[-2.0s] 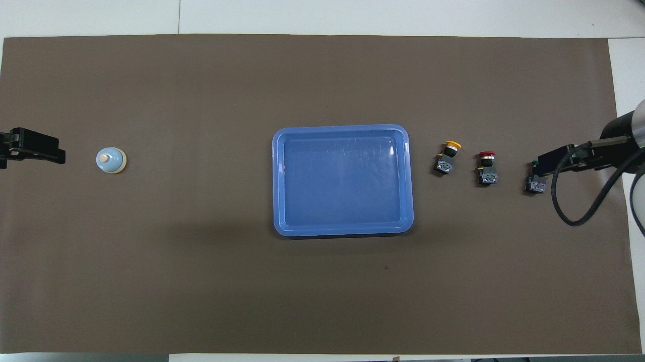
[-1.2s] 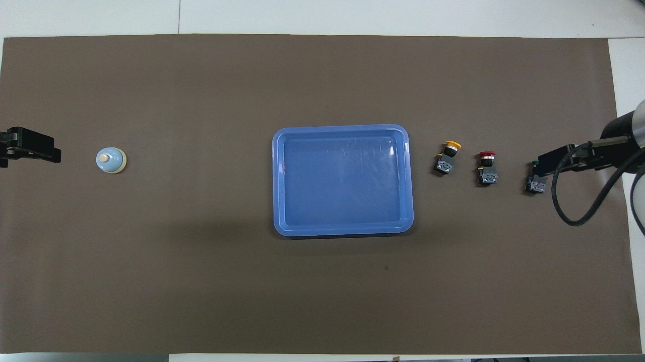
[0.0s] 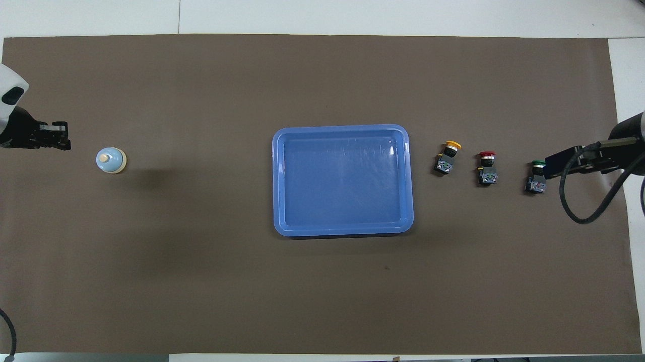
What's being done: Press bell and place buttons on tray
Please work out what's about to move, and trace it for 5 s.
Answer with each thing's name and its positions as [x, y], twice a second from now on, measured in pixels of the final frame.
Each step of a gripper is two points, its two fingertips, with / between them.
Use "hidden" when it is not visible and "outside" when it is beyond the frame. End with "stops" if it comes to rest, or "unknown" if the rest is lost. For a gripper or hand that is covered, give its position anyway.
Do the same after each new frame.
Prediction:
robot's left gripper: [78, 147]/[77, 147] [94, 154]/[93, 154] [94, 153]/[94, 153] [68, 149]/[56, 151] [44, 170]/outside [52, 178]/outside [52, 178]/outside [62, 178]/[9, 182] stops
robot's right gripper: [608, 164]/[554, 169] [608, 164]/[554, 169] [604, 164]/[550, 170] [604, 164]/[550, 170] [604, 164]/[550, 169] [557, 172]/[505, 169] [506, 162]/[464, 155] [477, 155]/[440, 147] [462, 153]/[428, 144] [462, 155]/[429, 146] [452, 158]/[437, 154]

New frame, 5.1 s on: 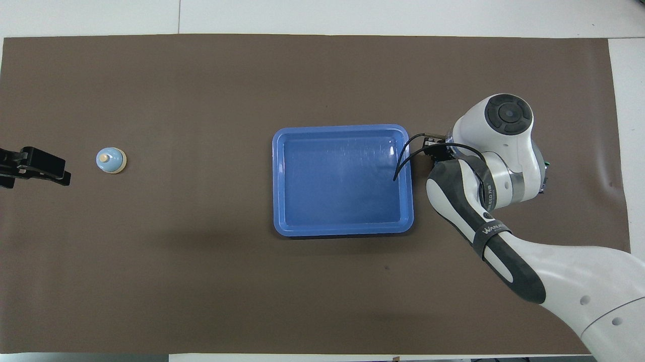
robot's right gripper: [453, 158]/[438, 155] [424, 150]/[407, 149] [390, 166]/[375, 168] [391, 172]/[371, 173] [436, 152]/[397, 147] [510, 142]/[471, 139] [509, 160]/[474, 155] [499, 172]/[474, 169] [492, 168]/[476, 167] [422, 156]/[405, 157] [357, 175]/[341, 175]

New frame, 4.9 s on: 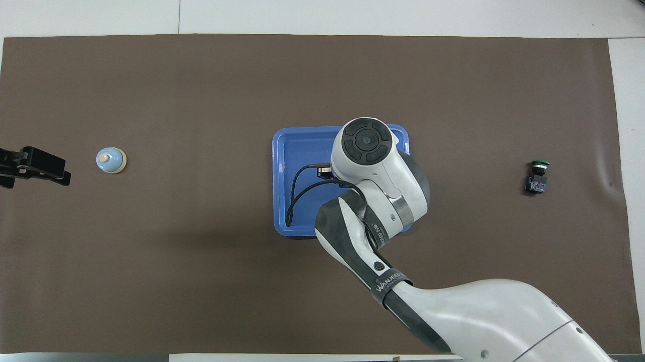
robot's left gripper: [61, 178]/[8, 182] [61, 178]/[8, 182] [61, 178]/[8, 182] [61, 178]/[8, 182] [61, 178]/[8, 182] [61, 178]/[8, 182] [61, 178]/[8, 182] [64, 178]/[11, 181] [59, 171]/[6, 175] [58, 166]/[5, 170] [58, 164]/[4, 168]
robot's right gripper: [359, 175]/[342, 175] [358, 175]/[342, 175] [376, 170]/[340, 166] [473, 138]/[432, 134] [568, 150]/[527, 145] [556, 169]/[519, 162] [550, 178]/[526, 173] [545, 170]/[529, 168] [482, 143]/[463, 141] [351, 169]/[334, 166] [321, 174]/[306, 172]

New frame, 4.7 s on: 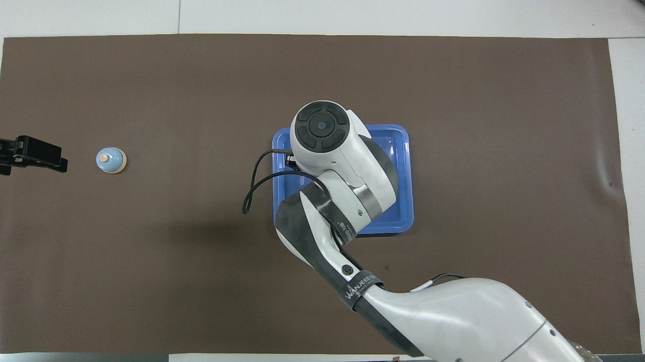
robot's right gripper: [327, 171]/[311, 169] [321, 177]/[307, 175] [368, 159]/[334, 141] [498, 146]/[452, 141] [603, 168]/[550, 168] [624, 170]/[565, 174] [605, 161]/[549, 165] [605, 164]/[549, 168] stops

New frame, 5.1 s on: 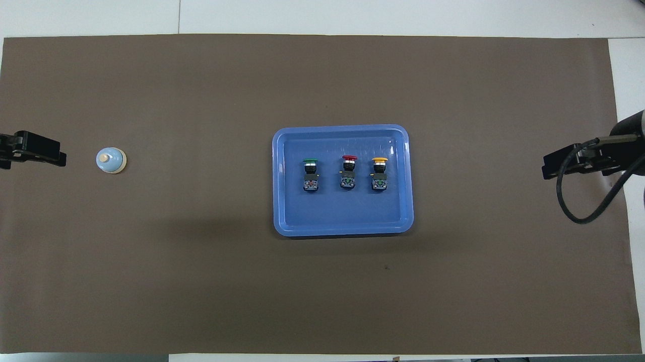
robot's left gripper: [55, 159]/[8, 162] [34, 161]/[32, 161] [52, 149]/[51, 149] [95, 158]/[94, 158] [103, 157]/[103, 157] [95, 153]/[89, 153] [75, 176]/[28, 177] [71, 182]/[21, 183] [71, 177]/[21, 179] [71, 175]/[21, 177] [85, 171]/[34, 170]

